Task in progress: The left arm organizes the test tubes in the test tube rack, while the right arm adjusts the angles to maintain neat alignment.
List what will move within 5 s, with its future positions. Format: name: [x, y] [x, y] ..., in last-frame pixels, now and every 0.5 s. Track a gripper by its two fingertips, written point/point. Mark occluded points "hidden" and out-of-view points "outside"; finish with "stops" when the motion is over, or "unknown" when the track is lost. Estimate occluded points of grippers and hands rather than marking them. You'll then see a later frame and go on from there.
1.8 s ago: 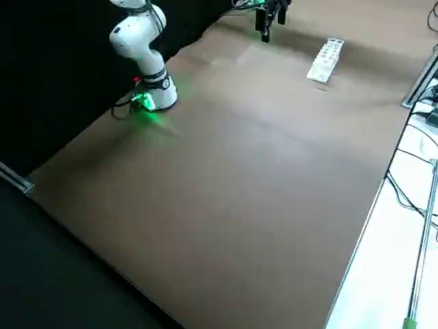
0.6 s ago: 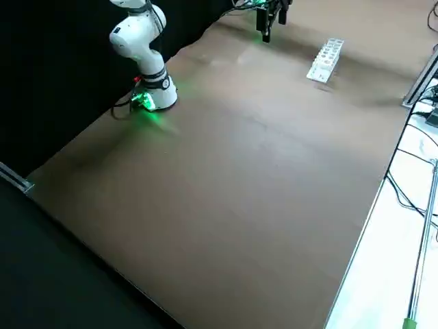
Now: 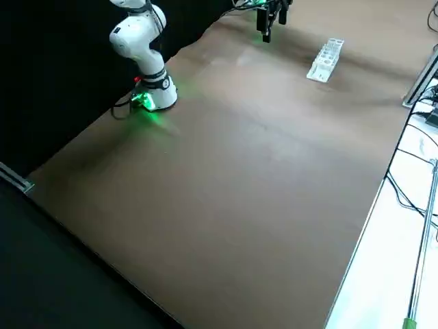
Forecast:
right gripper: outside outside outside [332, 39]/[334, 35] [330, 41]/[332, 38] [328, 44]/[330, 41] stops

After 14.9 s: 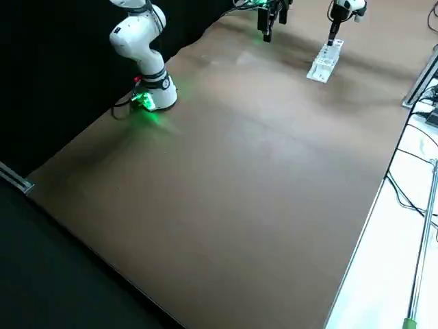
clear test tube: [328, 53] [328, 53] [328, 53] [329, 51] [331, 47] [333, 42] [334, 35] [336, 28] [340, 26] [344, 27] [343, 30]
right gripper: [329, 45]/[331, 44] [329, 45]/[331, 44] [329, 45]/[331, 44] [330, 44]/[331, 42] [332, 39]/[333, 37] [334, 34]/[335, 33] [335, 26]/[336, 25] [336, 19]/[337, 17] [340, 17]/[342, 16] [345, 18]/[346, 16] [344, 21]/[345, 19]

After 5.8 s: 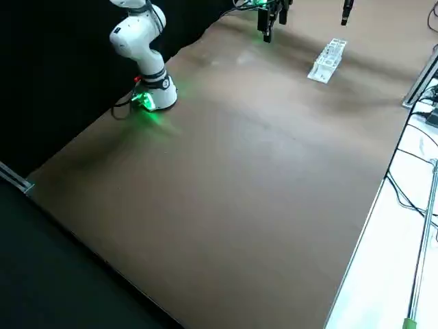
clear test tube: [342, 34] [341, 35] [340, 36] [340, 39] [338, 43] stops
left gripper: [268, 41]/[283, 23] [268, 41]/[283, 23] [268, 41]/[283, 23] [268, 41]/[283, 23] [270, 40]/[284, 22] [276, 42]/[290, 25] [292, 47]/[302, 34] [307, 53]/[315, 43] [319, 56]/[324, 49] [323, 55]/[327, 50] [327, 55]/[330, 50]
right gripper: [343, 25]/[344, 24] [342, 26]/[344, 25] [342, 27]/[343, 26] [345, 24]/[346, 22] [354, 13]/[356, 10] [360, 5]/[362, 2] outside outside outside outside outside

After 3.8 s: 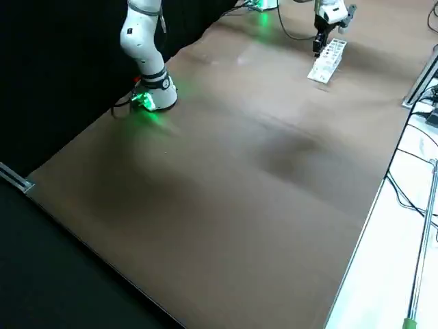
left gripper: [317, 56]/[322, 49] [321, 55]/[325, 49] [325, 55]/[328, 50] [329, 54]/[331, 51] [329, 53]/[331, 50] [329, 52]/[331, 48] [330, 50]/[331, 47] [330, 48]/[331, 45] [331, 46]/[332, 43] [331, 37]/[333, 33] [319, 33]/[324, 26]

